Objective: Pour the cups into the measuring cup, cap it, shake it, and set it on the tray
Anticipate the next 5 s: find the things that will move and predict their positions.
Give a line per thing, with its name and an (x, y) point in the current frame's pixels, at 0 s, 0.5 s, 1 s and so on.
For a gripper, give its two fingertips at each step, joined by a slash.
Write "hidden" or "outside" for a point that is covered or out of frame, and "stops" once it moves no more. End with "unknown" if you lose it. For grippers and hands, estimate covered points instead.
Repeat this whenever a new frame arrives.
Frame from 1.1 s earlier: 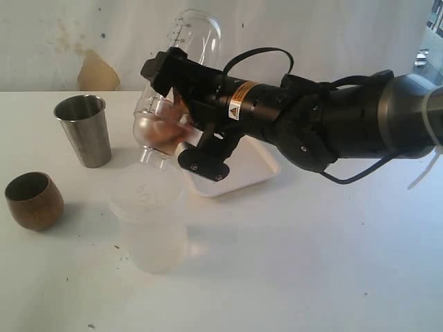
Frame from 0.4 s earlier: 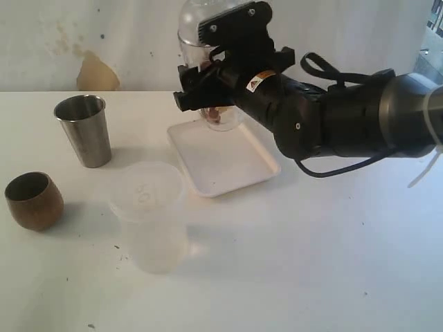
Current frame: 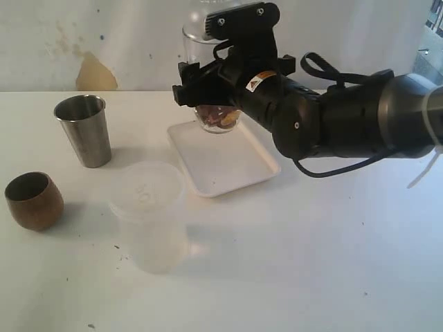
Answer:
clear plastic shaker with lid: (214, 62) (228, 77) (226, 112) (227, 119) stops
robot's right gripper: (180, 69)/(232, 56) (197, 77)/(245, 65) (196, 112)/(238, 104) (197, 117)/(239, 109) (191, 95)/(242, 85) (188, 32)/(249, 22) outside outside outside outside outside

